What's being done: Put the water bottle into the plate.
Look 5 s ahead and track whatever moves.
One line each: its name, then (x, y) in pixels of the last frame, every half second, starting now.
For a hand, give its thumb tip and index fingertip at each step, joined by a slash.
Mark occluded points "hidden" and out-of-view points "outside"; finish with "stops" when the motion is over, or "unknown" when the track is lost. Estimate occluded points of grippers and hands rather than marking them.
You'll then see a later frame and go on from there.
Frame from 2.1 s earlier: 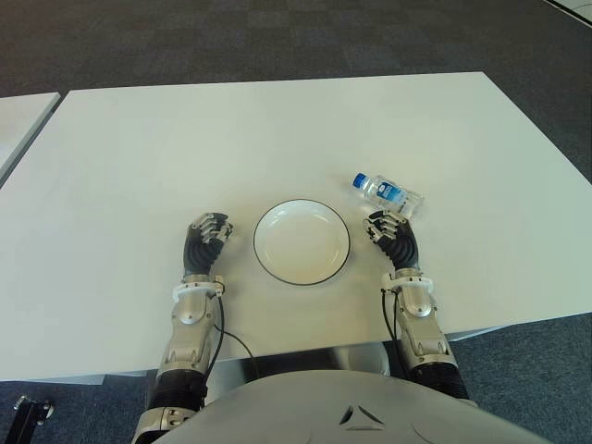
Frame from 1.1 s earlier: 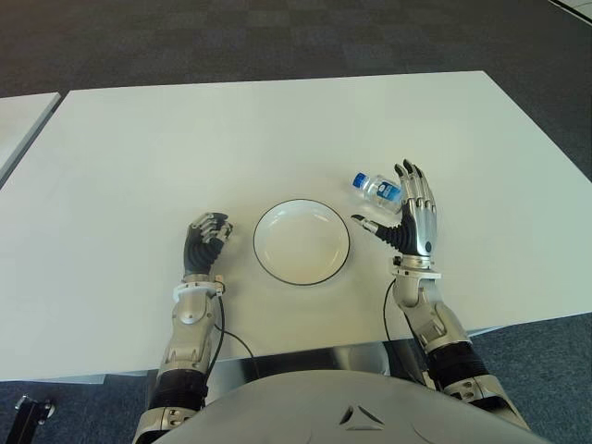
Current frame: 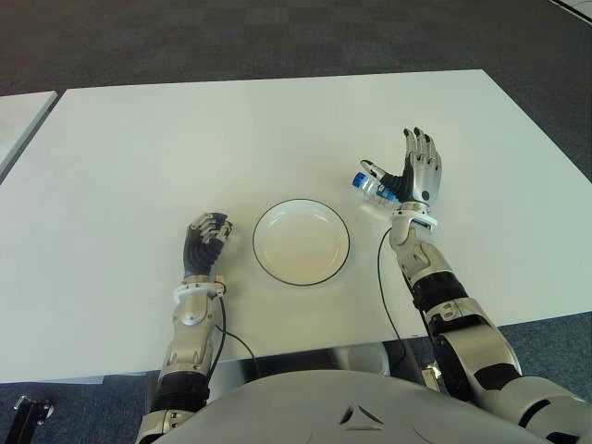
clear water bottle with blue cap: (389, 194) (389, 194) (389, 194) (390, 194) (393, 193) (401, 193) (407, 195) (411, 197) stops
right robot hand: (361, 162)/(405, 130) (355, 173)/(392, 145) (350, 185)/(378, 161) (350, 194)/(376, 168) (354, 198)/(379, 173) (362, 199)/(388, 174) (371, 201)/(397, 173) (374, 204)/(400, 172) (375, 200)/(403, 171) (376, 195)/(408, 170) (377, 188)/(410, 170)

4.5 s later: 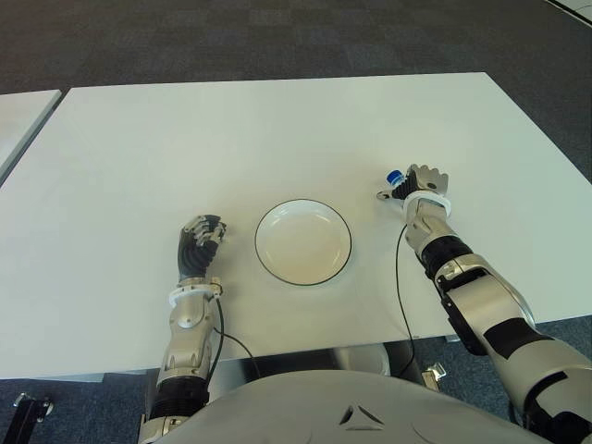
clear water bottle with blue cap: (413, 199) (413, 198) (407, 195) (403, 186) (394, 180) (378, 177) (333, 193) (310, 216) (304, 223) stops
right robot hand: (376, 195)/(408, 170) (377, 188)/(410, 170) (369, 183)/(404, 167) (367, 174)/(405, 157) (355, 166)/(397, 143) (335, 166)/(380, 134) (290, 198)/(322, 155) (272, 231)/(288, 187) (268, 240)/(278, 200) stops

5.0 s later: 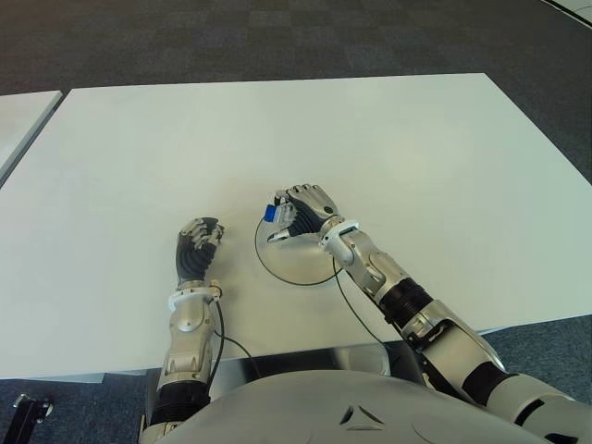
clear water bottle with blue cap: (302, 225) (303, 232) (304, 239) (305, 245) (309, 249) stops
right robot hand: (267, 241)/(275, 202) (266, 246)/(268, 204) (265, 251)/(262, 206) (266, 254)/(259, 207) (271, 250)/(266, 203) (283, 245)/(282, 197) (307, 236)/(313, 189) (331, 228)/(344, 181) (348, 224)/(369, 177) (356, 225)/(384, 180) (364, 226)/(399, 183)

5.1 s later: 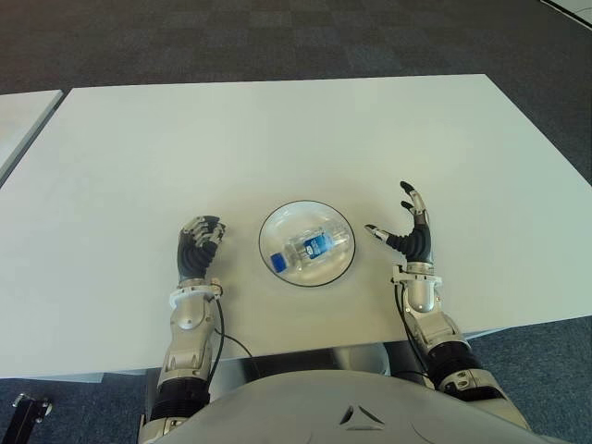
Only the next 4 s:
right robot hand: (365, 227)/(401, 183) (370, 225)/(390, 206) (368, 226)/(384, 213) (366, 227)/(380, 215) (366, 225)/(378, 215) stops

